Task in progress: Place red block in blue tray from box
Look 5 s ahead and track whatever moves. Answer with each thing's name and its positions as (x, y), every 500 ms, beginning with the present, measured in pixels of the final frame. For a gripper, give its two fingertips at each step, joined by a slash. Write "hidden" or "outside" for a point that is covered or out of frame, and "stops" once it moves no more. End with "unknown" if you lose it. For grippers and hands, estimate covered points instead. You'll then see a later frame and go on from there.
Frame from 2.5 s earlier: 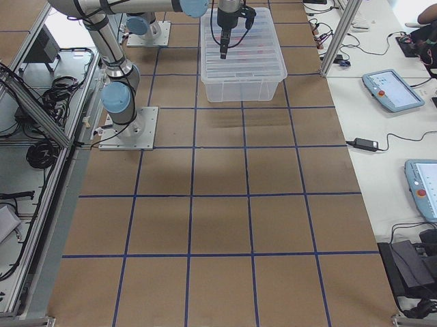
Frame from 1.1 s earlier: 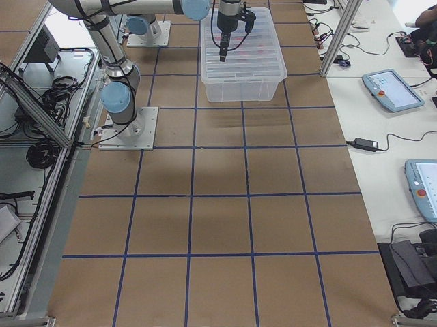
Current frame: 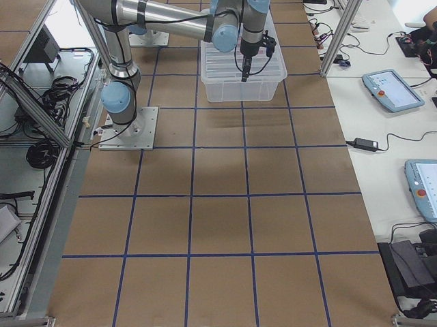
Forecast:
clear plastic box lid: (242, 43) (242, 43) (243, 44) (243, 47) (243, 49) (243, 55) (243, 62) (243, 68) (243, 71) stops
robot's left gripper: outside outside outside outside outside outside outside outside outside/(238, 2) (245, 9)/(247, 18) (247, 19)/(249, 28)
robot's right gripper: (245, 67)/(244, 80) (244, 72)/(242, 86) (241, 76)/(240, 90) (242, 79)/(241, 92) (244, 85)/(243, 99) (245, 93)/(245, 108) (245, 101)/(245, 117) (245, 107)/(246, 124) (245, 111)/(246, 127) stops

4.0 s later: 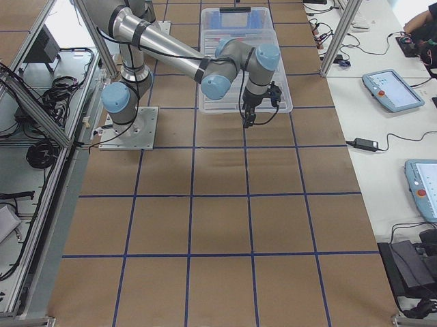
robot's left gripper: outside/(237, 1) (245, 8)/(247, 17) (247, 18)/(249, 27) (244, 24)/(246, 33) (238, 31)/(240, 40) (237, 35)/(239, 44) (236, 38)/(237, 46) (239, 38)/(240, 46) (240, 39)/(240, 44) (241, 37)/(241, 40) (244, 25)/(245, 28)
robot's right gripper: (245, 111)/(246, 127) (245, 111)/(246, 128) (245, 113)/(246, 130) (245, 114)/(246, 130) (245, 114)/(247, 130) (246, 111)/(248, 127) (242, 96)/(243, 113) stops

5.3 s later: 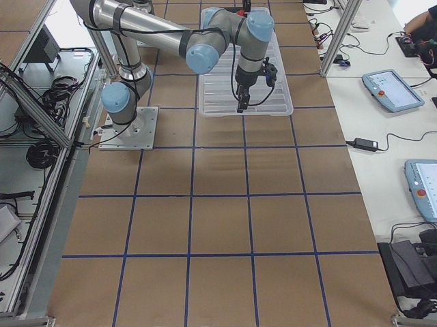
clear plastic box lid: (244, 73) (244, 73) (244, 73) (244, 73) (244, 73) (244, 73) (244, 72) (243, 71) (243, 69) (243, 66) (243, 63)
robot's left gripper: (244, 14)/(245, 17) outside outside/(243, 1) (243, 11)/(242, 14) (241, 14)/(241, 17) (241, 14)/(241, 17) (242, 3)/(242, 8) outside outside outside outside
robot's right gripper: (239, 95)/(240, 112) (240, 97)/(241, 114) (245, 103)/(247, 120) (249, 114)/(252, 130) (249, 118)/(252, 134) (246, 119)/(249, 135) (245, 119)/(248, 135) (244, 118)/(246, 135) (243, 116)/(243, 132) (244, 112)/(244, 128) (245, 109)/(245, 125)

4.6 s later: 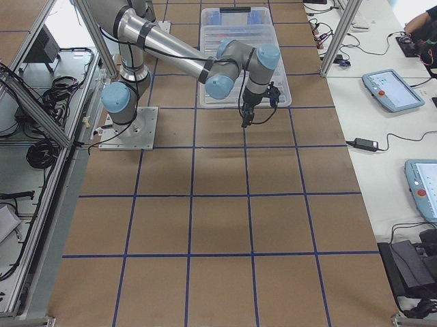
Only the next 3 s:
clear plastic box lid: (242, 65) (243, 62) (244, 58) (244, 54) (243, 50) (243, 47) (242, 44)
robot's right gripper: (244, 111)/(244, 127) (245, 109)/(245, 124) (246, 104)/(246, 119) (247, 96)/(246, 110) (246, 88)/(245, 101) (245, 84)/(244, 96) (245, 83)/(244, 95)

